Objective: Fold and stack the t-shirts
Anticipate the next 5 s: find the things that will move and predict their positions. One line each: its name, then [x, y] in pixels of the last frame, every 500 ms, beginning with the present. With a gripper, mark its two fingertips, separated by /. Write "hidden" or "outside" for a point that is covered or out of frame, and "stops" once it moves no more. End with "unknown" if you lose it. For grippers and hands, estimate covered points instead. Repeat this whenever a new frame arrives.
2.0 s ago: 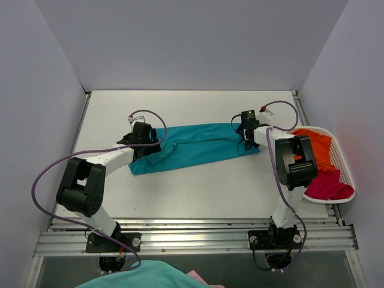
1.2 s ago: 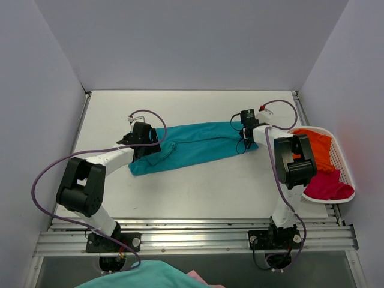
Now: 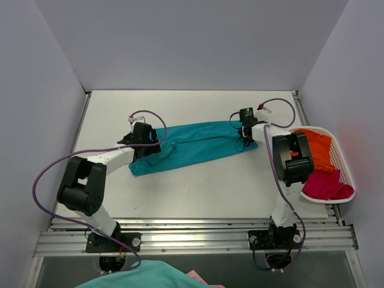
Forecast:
teal t-shirt: [190, 146] [190, 146] [188, 141] [182, 135] [159, 143] [163, 143] [169, 144] stops
robot's left gripper: [139, 152]/[156, 148] [139, 152]/[149, 148] [148, 148]/[149, 147] [149, 123]/[150, 122] [164, 106]/[167, 104] [162, 99]/[174, 95] [134, 79]/[150, 74] [151, 163]/[168, 158] [149, 190]/[166, 183] [155, 195]/[168, 188] [164, 189]/[164, 189]
robot's right gripper: [246, 133]/[250, 137] [249, 129]/[250, 130] [237, 125]/[238, 126] [232, 134]/[232, 135] [161, 165]/[162, 166] [164, 168]/[171, 169] [178, 171]/[199, 172] [203, 168]/[224, 170] [200, 171]/[219, 174] [199, 172]/[216, 175] [197, 174]/[210, 177]

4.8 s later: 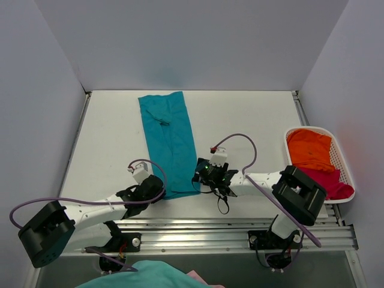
teal t-shirt: [169, 144] [171, 140] [170, 141] [169, 142] [169, 142] [166, 147] [165, 142] [162, 135] stops
robot's left gripper: [163, 190]/[163, 190] [167, 185]/[167, 185] [166, 186]/[166, 186] [161, 188]/[161, 188] [161, 188]/[161, 188] [160, 194]/[160, 194] [159, 180]/[159, 180] [148, 162]/[148, 162] [143, 145]/[152, 137] [133, 120]/[144, 109] [142, 161]/[156, 151]
robot's right gripper: [198, 174]/[213, 177] [190, 181]/[201, 182] [192, 183]/[194, 183] [199, 182]/[205, 183] [202, 182]/[203, 182] [203, 183]/[204, 183] [195, 168]/[196, 168] [189, 145]/[190, 146] [180, 128]/[187, 128] [186, 111]/[206, 115] [197, 148]/[216, 153]

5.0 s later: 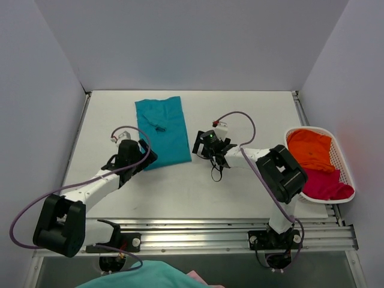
teal t-shirt: [163, 133] [163, 133] [163, 131] [162, 131] [161, 139] [161, 146] [157, 138] [156, 135] [154, 124] [153, 118] [153, 118]
robot's left gripper: [142, 164]/[156, 155] [138, 172]/[151, 161] [144, 165]/[153, 156] [149, 163]/[149, 163] [152, 171]/[152, 171] [148, 171]/[148, 171] [140, 159]/[140, 159] [135, 143]/[135, 143] [125, 115]/[131, 102] [115, 114]/[121, 101] [120, 121]/[130, 110]
robot's right gripper: [196, 148]/[215, 152] [184, 149]/[202, 153] [179, 154]/[186, 155] [182, 155]/[183, 155] [185, 163]/[186, 163] [186, 166]/[187, 166] [178, 138]/[180, 138] [175, 128]/[177, 128] [166, 97]/[182, 103] [177, 92]/[192, 98] [192, 107]/[208, 114]

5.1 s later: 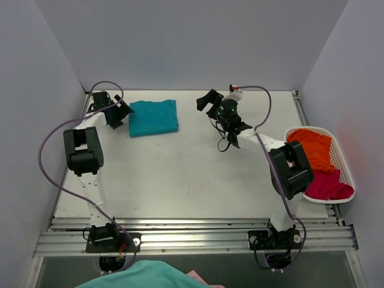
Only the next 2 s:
teal t-shirt: [153, 118] [153, 117] [145, 112] [109, 112] [107, 112]
robot's left gripper: [123, 123]/[133, 112] [135, 116]/[140, 112] [131, 109]/[131, 109] [78, 116]/[89, 104] [61, 69]/[78, 54]
robot's right gripper: [198, 100]/[214, 107] [225, 93]/[239, 104] [234, 92]/[246, 104] [232, 95]/[242, 106] [221, 92]/[235, 101]

